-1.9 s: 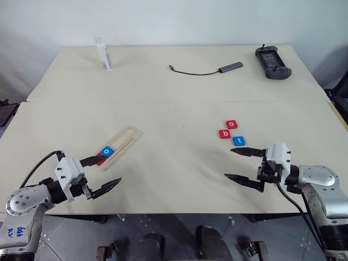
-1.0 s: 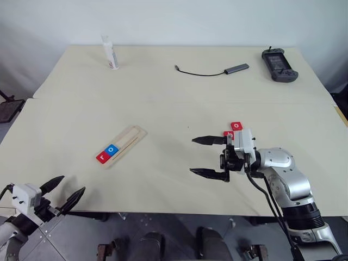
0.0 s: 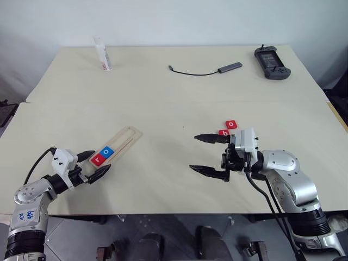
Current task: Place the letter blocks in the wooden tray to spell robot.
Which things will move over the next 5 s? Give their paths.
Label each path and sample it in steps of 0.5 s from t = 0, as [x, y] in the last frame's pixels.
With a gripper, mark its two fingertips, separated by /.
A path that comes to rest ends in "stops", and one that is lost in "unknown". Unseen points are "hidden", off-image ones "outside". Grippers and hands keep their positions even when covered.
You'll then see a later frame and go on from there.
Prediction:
wooden tray: [116, 148] [116, 147] [161, 158] [187, 164] [184, 161] [189, 162] stops
red letter r block: [98, 160] [99, 157] [141, 161] [165, 162] [163, 158] [168, 158] stops
blue letter o block: [107, 152] [108, 150] [152, 157] [176, 162] [175, 158] [179, 159] stops
left gripper: [96, 151]/[111, 164] [97, 151]/[111, 163] [143, 152]/[148, 172] [168, 154]/[168, 174] [166, 150]/[166, 170] [166, 146]/[166, 169] [139, 147]/[145, 169] [128, 148]/[138, 169] [134, 148]/[144, 170] [138, 148]/[149, 171] [143, 147]/[152, 171]
right gripper: [194, 138]/[189, 166] [194, 138]/[190, 166] [218, 144]/[212, 172] [246, 160]/[235, 185] [254, 163]/[240, 186] [261, 161]/[245, 181] [269, 142]/[250, 158] [252, 124]/[234, 135] [237, 125]/[220, 137] [228, 128]/[215, 136] [231, 128]/[224, 133]

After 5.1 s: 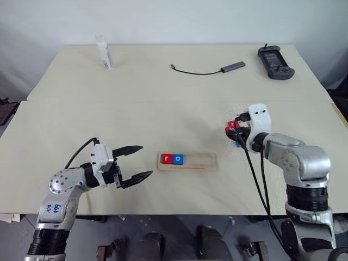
red letter b block: [231, 130] [241, 162] [240, 163] [238, 162] [239, 161] [239, 161] [219, 157] [197, 156] [189, 158] stops
left gripper: [144, 147]/[153, 171] [158, 147]/[163, 172] [159, 152]/[163, 177] [159, 153]/[163, 179] [158, 153]/[162, 179] [157, 153]/[162, 179] [150, 153]/[157, 179] [145, 155]/[153, 179] stops
right gripper: [232, 127]/[226, 132] [243, 158]/[236, 163] [257, 155]/[241, 164] [259, 148]/[245, 164] [248, 148]/[243, 167] [238, 148]/[240, 170] [219, 148]/[221, 164] [199, 151]/[200, 163] [192, 151]/[191, 164] [193, 147]/[192, 164] [194, 157]/[194, 159]

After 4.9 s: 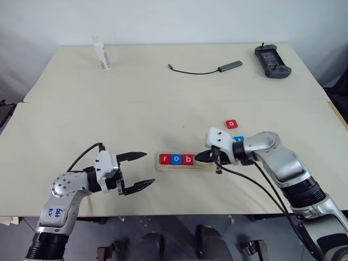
red letter o block: [232, 124] [234, 125] [235, 125] [233, 125] [234, 125] [232, 124] [234, 126] [242, 136] [241, 160] stops
left gripper: [147, 154]/[156, 179] [146, 152]/[155, 176] [144, 145]/[153, 168] [146, 144]/[155, 168] [148, 144]/[157, 168] [148, 144]/[158, 168] [149, 143]/[159, 166] [153, 143]/[162, 167] [157, 141]/[165, 167] [157, 147]/[164, 173] [158, 152]/[163, 179]
right gripper: [195, 157]/[195, 159] [202, 154]/[200, 157] [247, 139]/[239, 147] [258, 130]/[242, 142] [256, 126]/[237, 138] [245, 124]/[228, 131] [237, 122]/[228, 127] [245, 132]/[236, 138] [243, 156]/[236, 162] [239, 154]/[236, 165] [236, 152]/[236, 169]

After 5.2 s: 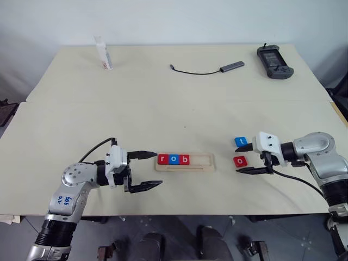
red letter o block: [240, 162] [226, 159] [197, 156] [196, 158] [194, 159] stops
blue letter t block: [241, 141] [240, 141] hidden hidden hidden hidden hidden hidden [240, 141] [241, 140] [241, 150]
left gripper: [158, 154]/[163, 182] [154, 155]/[160, 180] [147, 155]/[156, 180] [145, 155]/[155, 179] [146, 152]/[156, 176] [146, 151]/[155, 175] [150, 148]/[158, 172] [153, 144]/[161, 168] [154, 145]/[160, 169] stops
right gripper: [234, 151]/[236, 171] [222, 153]/[223, 165] [195, 149]/[195, 162] [194, 148]/[194, 166] [197, 146]/[197, 154] [199, 151]/[197, 154] [227, 146]/[218, 150] [255, 140]/[238, 147] [259, 136]/[240, 142] [249, 137]/[237, 142] [245, 147]/[236, 153]

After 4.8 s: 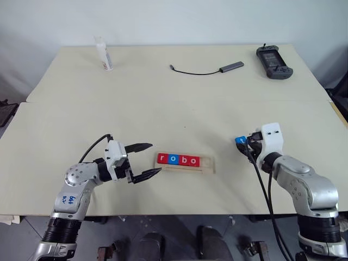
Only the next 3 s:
blue letter t block: [241, 141] [242, 163] [244, 164] [242, 163] [240, 162] [209, 159] [208, 162]
left gripper: [153, 145]/[162, 168] [158, 147]/[165, 171] [157, 148]/[163, 172] [153, 149]/[160, 174] stops
right gripper: [245, 138]/[236, 144] [245, 160]/[237, 165] [256, 156]/[240, 170] [247, 156]/[239, 169] [239, 157]/[238, 168] [208, 153]/[207, 165] [207, 147]/[204, 169]

